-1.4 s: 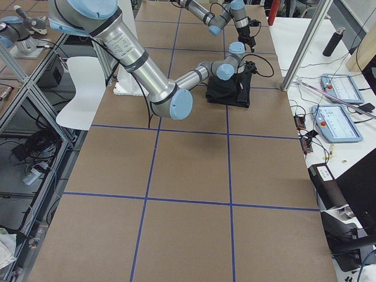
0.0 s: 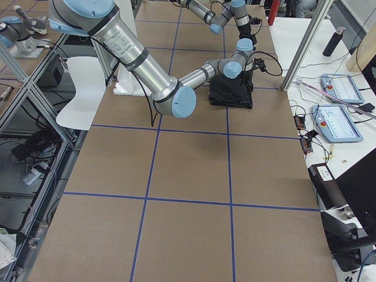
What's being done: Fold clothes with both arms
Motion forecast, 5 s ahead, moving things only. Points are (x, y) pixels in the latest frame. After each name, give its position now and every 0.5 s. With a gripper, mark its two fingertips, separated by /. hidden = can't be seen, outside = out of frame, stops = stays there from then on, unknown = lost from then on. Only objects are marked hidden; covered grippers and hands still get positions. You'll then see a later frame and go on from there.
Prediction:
robot's left gripper: (247, 50)/(254, 51) (247, 40)/(252, 42) (247, 24)/(247, 29) (242, 9)/(240, 15) outside/(235, 3) outside/(233, 0) outside/(230, 1) outside outside stops
robot's right gripper: (245, 84)/(249, 93) (251, 83)/(255, 95) (253, 97)/(258, 109) (252, 126)/(258, 140) (246, 141)/(249, 159) (232, 149)/(235, 167) (223, 160)/(225, 179) (210, 173)/(210, 193) (202, 176)/(201, 196) (199, 179)/(197, 200) (193, 182)/(190, 203)

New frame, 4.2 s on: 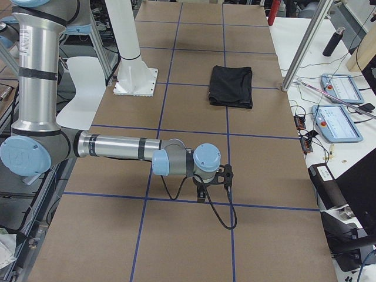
robot's right gripper: (201, 177)/(200, 197) (196, 181)/(194, 202) (191, 178)/(188, 200) (191, 170)/(188, 191) (191, 174)/(188, 195) (193, 175)/(190, 196) (194, 174)/(191, 195) (195, 173)/(192, 194) (199, 173)/(196, 193) stops

